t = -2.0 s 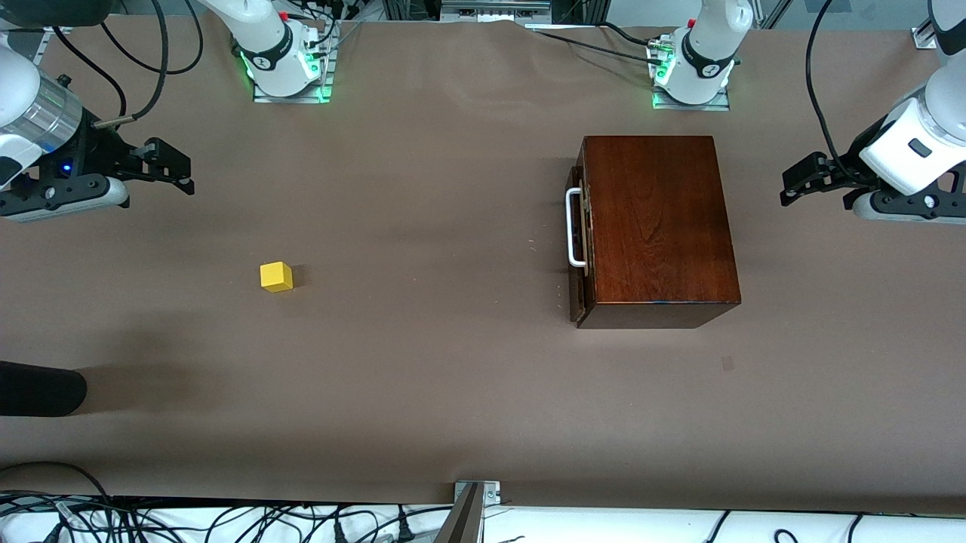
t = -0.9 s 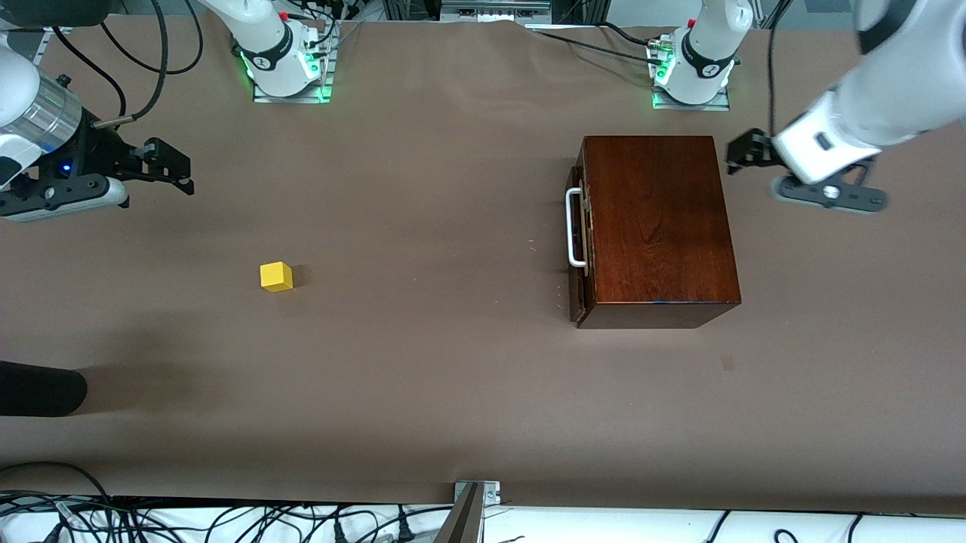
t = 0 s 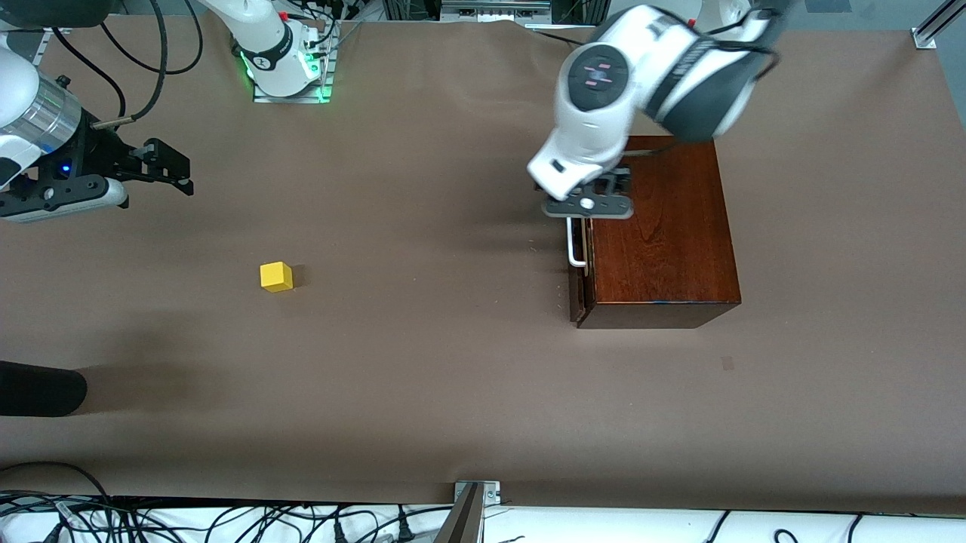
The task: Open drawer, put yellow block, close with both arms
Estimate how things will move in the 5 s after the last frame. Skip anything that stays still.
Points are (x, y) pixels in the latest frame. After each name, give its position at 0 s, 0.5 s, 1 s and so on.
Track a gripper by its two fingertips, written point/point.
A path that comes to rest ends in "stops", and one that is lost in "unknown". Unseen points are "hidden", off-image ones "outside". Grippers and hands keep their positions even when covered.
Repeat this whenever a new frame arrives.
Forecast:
wooden drawer with white handle: (645, 231) (645, 231) (645, 231) (642, 231) (619, 231) (594, 231) (580, 231) stops
robot's left gripper: (556, 188)/(606, 189) (540, 198)/(584, 196) (536, 207)/(578, 204) (528, 217)/(568, 215) (503, 215)/(544, 215) (469, 215)/(510, 216) (456, 215)/(498, 215) (499, 199)/(548, 198) (634, 207)/(694, 212) (765, 221)/(828, 232) (805, 206)/(868, 214)
robot's right gripper: (129, 202)/(188, 191) (127, 203)/(186, 191) (126, 203)/(185, 192) (130, 209)/(188, 199) (131, 224)/(190, 213) (165, 246)/(219, 236) (201, 279)/(249, 266) (231, 286)/(273, 275) (247, 285)/(286, 275) (260, 281)/(282, 276) (247, 289)/(272, 282)

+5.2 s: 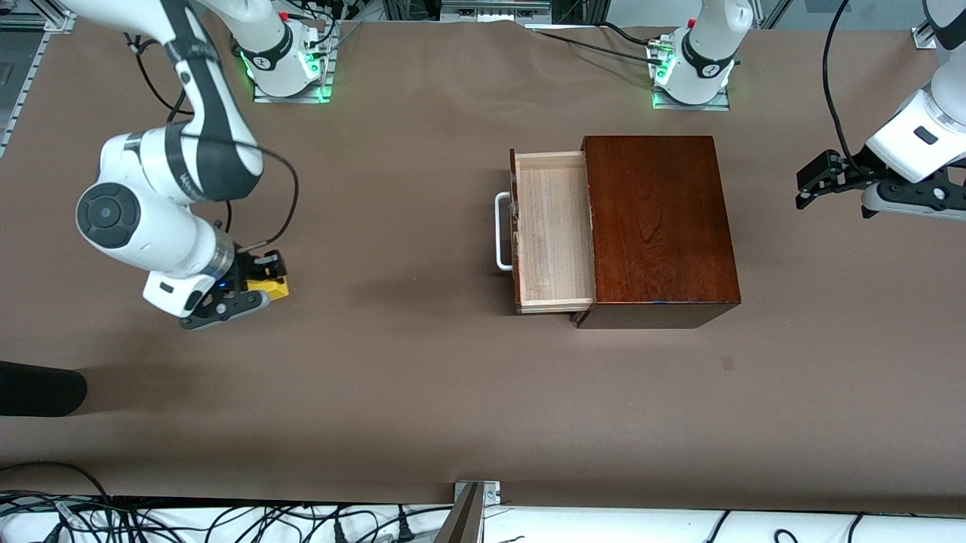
yellow block: (270, 284) (397, 238) (520, 182) (543, 188) (541, 202) (534, 210) stops
robot's left gripper: (804, 200)/(867, 208) (802, 199)/(865, 207) (801, 198)/(864, 207) (801, 198)/(864, 206) (801, 198)/(864, 206) (800, 198)/(863, 206) (798, 197)/(861, 207) (800, 173)/(858, 200) (770, 131)/(795, 179) (654, 105)/(659, 157) (530, 165)/(529, 212)
robot's right gripper: (253, 288)/(279, 279) (379, 243)/(403, 223) (527, 184)/(539, 160) (541, 200)/(543, 178) (541, 211)/(540, 191) (537, 220)/(534, 200) (537, 224)/(533, 197) (553, 225)/(549, 189) (462, 260)/(481, 215) (281, 240)/(332, 195) (165, 193)/(223, 165)

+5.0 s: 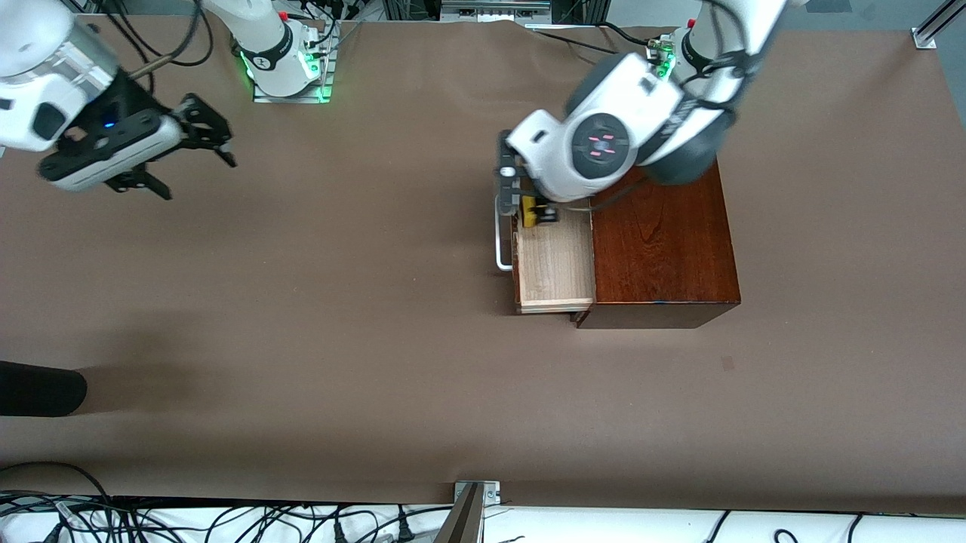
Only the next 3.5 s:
yellow block: (534, 210) (543, 209) (552, 208) (557, 208) hidden hidden hidden hidden
wooden drawer with white handle: (577, 231) (585, 231) (593, 231) (608, 231) (634, 231) (645, 231) stops
robot's left gripper: (537, 163)/(536, 211) (479, 184)/(477, 227) (501, 197)/(497, 238) (534, 194)/(532, 237) (566, 198)/(566, 241) (568, 197)/(569, 241) (626, 197)/(637, 250) (763, 236)/(803, 287)
robot's right gripper: (170, 194)/(229, 165) (132, 190)/(192, 170) (110, 196)/(175, 178) (97, 192)/(163, 176) (100, 208)/(165, 192) (107, 205)/(172, 188) (107, 204)/(172, 187) (113, 198)/(176, 183)

